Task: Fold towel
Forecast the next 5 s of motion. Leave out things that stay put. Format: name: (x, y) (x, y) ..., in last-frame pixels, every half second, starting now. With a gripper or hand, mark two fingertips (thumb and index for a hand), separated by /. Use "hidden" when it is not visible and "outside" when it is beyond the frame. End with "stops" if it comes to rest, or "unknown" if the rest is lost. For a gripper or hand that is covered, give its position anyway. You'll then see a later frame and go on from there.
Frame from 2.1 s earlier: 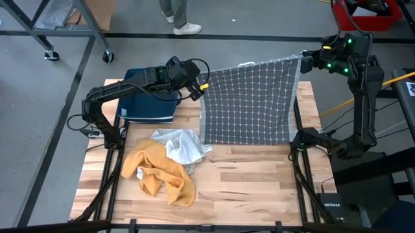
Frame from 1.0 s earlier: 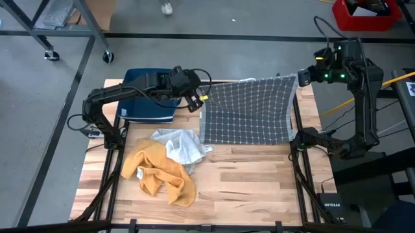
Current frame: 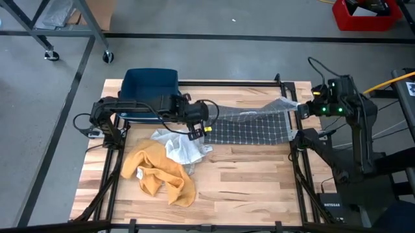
robot's left gripper: (196, 117)/(196, 117) (199, 126)/(199, 126) (196, 128)/(196, 128) (199, 129)/(199, 129) (199, 133)/(199, 133) (201, 123)/(201, 123) (199, 116)/(201, 119) (199, 114)/(201, 120) (210, 115)/(213, 120) (213, 117)/(216, 121) (211, 112)/(215, 116)
robot's right gripper: (301, 106)/(301, 106) (304, 111)/(304, 111) (300, 114)/(300, 114) (294, 124)/(294, 124) (291, 128)/(291, 128) (293, 125)/(293, 125) (296, 122)/(297, 122) (296, 120)/(300, 121) stops

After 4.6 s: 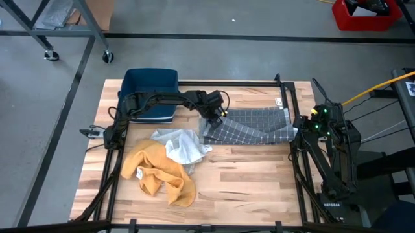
grey checkered towel: (246, 126) (246, 126) (245, 126) (242, 124) (240, 124) stops
robot's left gripper: (212, 116)/(216, 119) (212, 113)/(215, 116) (215, 116)/(217, 118) (211, 116)/(211, 116) (209, 111)/(209, 111) (198, 108)/(198, 108) (201, 107)/(203, 109) (199, 102)/(203, 107) (199, 100)/(204, 105) (200, 100)/(203, 106) (209, 95)/(212, 102)
robot's right gripper: (297, 120)/(301, 121) (297, 120)/(301, 121) (297, 120)/(301, 121) (297, 120)/(301, 121) (297, 120)/(301, 121) (297, 120)/(301, 121) (296, 121)/(300, 122) (294, 124)/(298, 123) (294, 124)/(298, 124) (294, 125)/(298, 124) (286, 128)/(289, 127)

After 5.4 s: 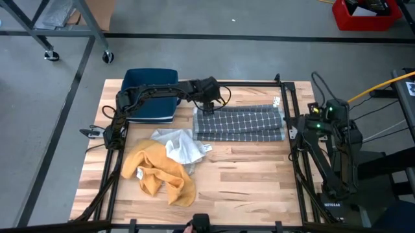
robot's left gripper: (212, 95)/(213, 103) (217, 95)/(218, 101) (217, 96)/(218, 101) (217, 96)/(218, 102) (212, 103)/(213, 108) (218, 115)/(218, 120) (222, 120)/(221, 123) (217, 124)/(217, 124) (209, 124)/(209, 124) (212, 121)/(212, 123) (213, 119)/(213, 124)
robot's right gripper: (283, 118)/(284, 118) (287, 91)/(287, 91) (271, 87)/(271, 87) (247, 98)/(247, 98) (252, 107)/(252, 107) (238, 116)/(238, 115) (239, 119)/(239, 119) (251, 119)/(252, 118) (268, 123)/(268, 123) (266, 124)/(266, 124) (274, 119)/(275, 119)

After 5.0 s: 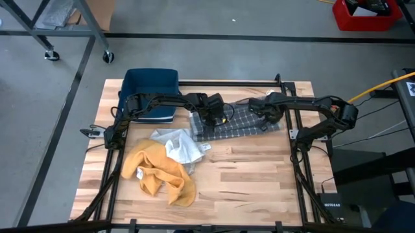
robot's left gripper: (213, 119)/(213, 124) (218, 115)/(218, 120) (208, 114)/(208, 120) (199, 112)/(198, 118) (200, 97)/(201, 102) stops
robot's right gripper: (274, 119)/(275, 119) (271, 117)/(271, 117) (252, 109)/(252, 109) (242, 117)/(245, 115) (228, 129)/(230, 122) (216, 139)/(217, 130) (210, 141)/(211, 133) (210, 136)/(211, 127) (210, 139)/(211, 131) (211, 136)/(211, 136) (217, 138)/(217, 137)

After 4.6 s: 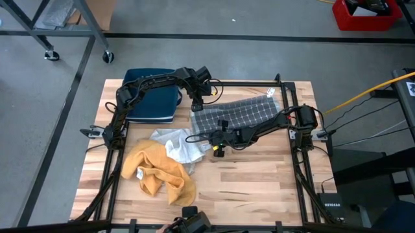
grey checkered towel: (236, 119) (238, 118) (242, 123) (246, 130) (250, 137) (250, 140) stops
human hand: (169, 230)/(167, 225) (169, 230)/(167, 225) (168, 229)/(167, 224) (168, 229)/(167, 223) (168, 228)/(167, 222) (168, 228)/(167, 222) (168, 228)/(167, 222) (175, 232)/(178, 228) outside outside outside
robot's left gripper: (201, 100)/(201, 105) (200, 99)/(201, 104) (200, 100)/(200, 105) (200, 100)/(200, 105) (200, 100)/(199, 105) (200, 100)/(200, 105) (200, 100)/(200, 105) (207, 117)/(204, 121) (211, 133)/(206, 136) (215, 139)/(210, 143) (222, 148)/(216, 150)
robot's right gripper: (211, 136)/(211, 135) (217, 139)/(217, 139) (221, 148)/(221, 148) (241, 170)/(241, 170) (247, 169)/(247, 166) (248, 176)/(250, 171) (251, 176)/(252, 171) (259, 178)/(260, 173) (270, 181)/(271, 174) (258, 184)/(260, 177) (253, 185)/(254, 177)

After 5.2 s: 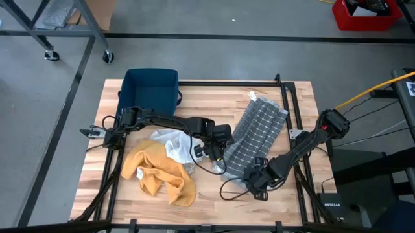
robot's left gripper: (223, 151)/(217, 153) (222, 152)/(216, 154) (223, 151)/(218, 153) (224, 151)/(218, 153) (224, 151)/(219, 153) (224, 154)/(219, 156) (223, 161)/(218, 163) (222, 159)/(217, 161) (222, 161)/(218, 163) (220, 162)/(220, 162) (217, 154)/(217, 154)
robot's right gripper: (255, 186)/(255, 178) (251, 182)/(252, 174) (252, 183)/(253, 175) (252, 183)/(252, 175) (249, 182)/(249, 174) (249, 184)/(248, 176) (247, 184)/(247, 176) (246, 184)/(246, 176) (246, 184)/(245, 176) (244, 180)/(244, 180) (243, 181)/(244, 180)

